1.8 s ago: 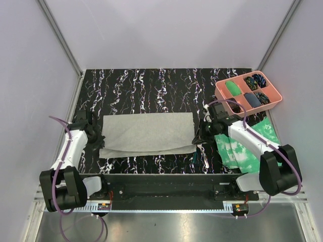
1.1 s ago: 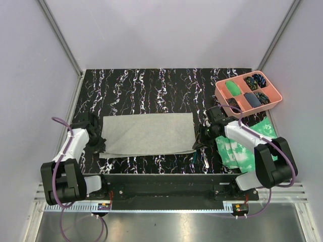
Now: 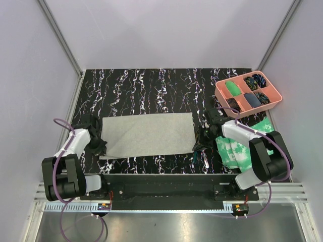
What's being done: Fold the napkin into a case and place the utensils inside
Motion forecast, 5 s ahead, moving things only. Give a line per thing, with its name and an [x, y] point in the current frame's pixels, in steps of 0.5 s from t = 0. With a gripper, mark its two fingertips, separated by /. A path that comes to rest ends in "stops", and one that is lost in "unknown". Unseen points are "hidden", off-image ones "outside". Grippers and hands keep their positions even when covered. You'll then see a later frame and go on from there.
grey cloth napkin: [148, 136] [148, 136] [148, 136] [146, 132] [143, 126] [143, 126] [143, 126] [146, 126] [153, 124] [153, 122] [144, 123]
robot's left gripper: [104, 154]/[104, 154] [98, 158]/[106, 149] [112, 136]/[112, 135] [111, 130]/[111, 129] [108, 118]/[110, 116] [143, 121]/[145, 120] [147, 123]/[149, 122] [149, 123]/[151, 122] [149, 123]/[151, 121] [128, 121]/[130, 119] [122, 135]/[123, 133]
robot's right gripper: [194, 150]/[194, 150] [192, 147]/[195, 147] [179, 126]/[188, 127] [168, 119]/[176, 120] [167, 112]/[179, 111] [182, 120]/[190, 119] [183, 119]/[188, 119] [184, 118]/[184, 118] [196, 114]/[196, 114] [184, 107]/[184, 107] [139, 115]/[139, 115]

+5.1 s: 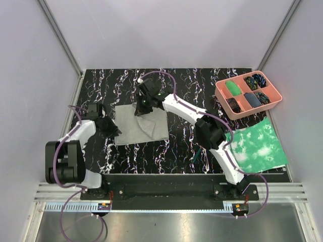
grey cloth napkin: [141, 124] [139, 124] [136, 125] stops
robot's left gripper: [119, 134]/[121, 132] [115, 139]/[116, 138] [116, 141]/[116, 141] [116, 141]/[116, 141] [108, 138]/[111, 135] [118, 119]/[120, 117] [121, 118]/[122, 117] [120, 117]/[121, 116] [120, 117]/[121, 116] [117, 110]/[119, 108] [117, 110]/[118, 108]
robot's right gripper: [136, 115]/[136, 115] [127, 115]/[127, 115] [122, 117]/[122, 117] [119, 120]/[119, 120] [115, 122]/[120, 123] [135, 112]/[141, 113] [133, 125]/[140, 126] [129, 132]/[135, 133] [121, 141]/[128, 142] [130, 140]/[137, 140] [149, 140]/[150, 140]

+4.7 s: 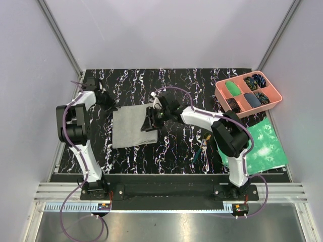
robot's left gripper: [118, 109]/[120, 107] [116, 107]/[117, 106] [126, 100]/[128, 99] [153, 125]/[153, 125] [159, 132]/[159, 132] [160, 136]/[160, 136] [160, 139]/[160, 139] [159, 124]/[160, 124] [158, 134]/[158, 134] [158, 138]/[158, 138] [145, 109]/[146, 108]
robot's right gripper: [142, 131]/[146, 131] [154, 144]/[154, 144] [151, 125]/[153, 125] [157, 113]/[157, 113] [153, 117]/[153, 117] [150, 123]/[150, 123] [150, 114]/[150, 114] [151, 110]/[151, 110] [151, 110]/[151, 110] [149, 101]/[149, 101] [162, 94]/[163, 95]

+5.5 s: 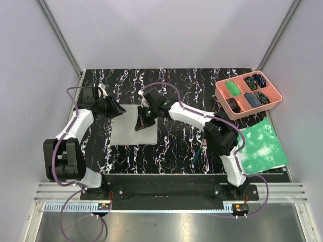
grey cloth napkin: [135, 125] [135, 125] [146, 131] [151, 139] [152, 143] stops
robot's left gripper: [123, 112]/[125, 111] [124, 122]/[125, 121] [137, 137]/[138, 136] [154, 138]/[157, 137] [138, 152]/[145, 149] [132, 164]/[139, 161] [132, 166]/[137, 163] [132, 168]/[136, 165] [135, 164]/[135, 164] [130, 161]/[130, 161] [128, 164]/[128, 164]
robot's right gripper: [137, 129]/[137, 129] [147, 137]/[147, 137] [163, 129]/[163, 129] [164, 108]/[165, 108] [174, 143]/[182, 143] [177, 152]/[184, 153] [176, 153]/[181, 154] [177, 155]/[180, 156] [179, 155]/[179, 155] [177, 152]/[177, 152] [175, 155]/[175, 155]

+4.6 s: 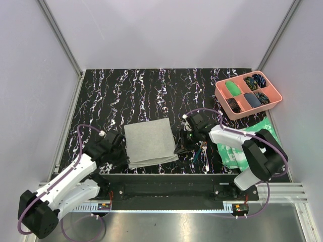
grey cloth napkin: [150, 143] [150, 143] [150, 143] [150, 143] [151, 143] [151, 143] [151, 143] [151, 143] [151, 144] [153, 150] [155, 148]
robot's left gripper: [129, 162]/[129, 162] [129, 164]/[129, 164] [128, 154]/[133, 152] [131, 167]/[131, 167] [131, 156]/[132, 156] [129, 132]/[129, 132] [128, 131]/[128, 131] [129, 132]/[129, 132] [128, 132]/[128, 132] [128, 133]/[128, 133] [125, 128]/[127, 127]
robot's right gripper: [176, 153]/[176, 153] [176, 156]/[176, 156] [176, 154]/[181, 155] [168, 150]/[172, 151] [149, 138]/[153, 139] [136, 146]/[136, 146] [128, 143]/[128, 143] [126, 144]/[126, 144] [126, 157]/[126, 157] [128, 169]/[128, 169] [137, 158]/[140, 159]

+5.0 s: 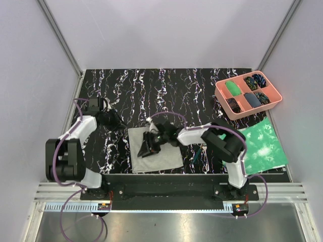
grey cloth napkin: [155, 148] [155, 146] [156, 137] stops
robot's left gripper: [125, 127]/[127, 126] [135, 138]/[136, 137] [134, 129]/[139, 126] [139, 144]/[143, 142] [141, 147]/[145, 146] [141, 148]/[144, 147] [140, 151]/[144, 149] [139, 151]/[144, 149] [139, 151]/[144, 149] [138, 155]/[142, 153] [134, 159]/[136, 158]
robot's right gripper: [138, 156]/[142, 156] [162, 135]/[166, 136] [172, 127]/[180, 129] [181, 149]/[185, 150] [181, 150]/[183, 150] [181, 150]/[183, 151] [181, 150]/[181, 150] [178, 149]/[180, 149] [179, 152]/[181, 152] [180, 151]/[180, 151] [175, 145]/[175, 145]

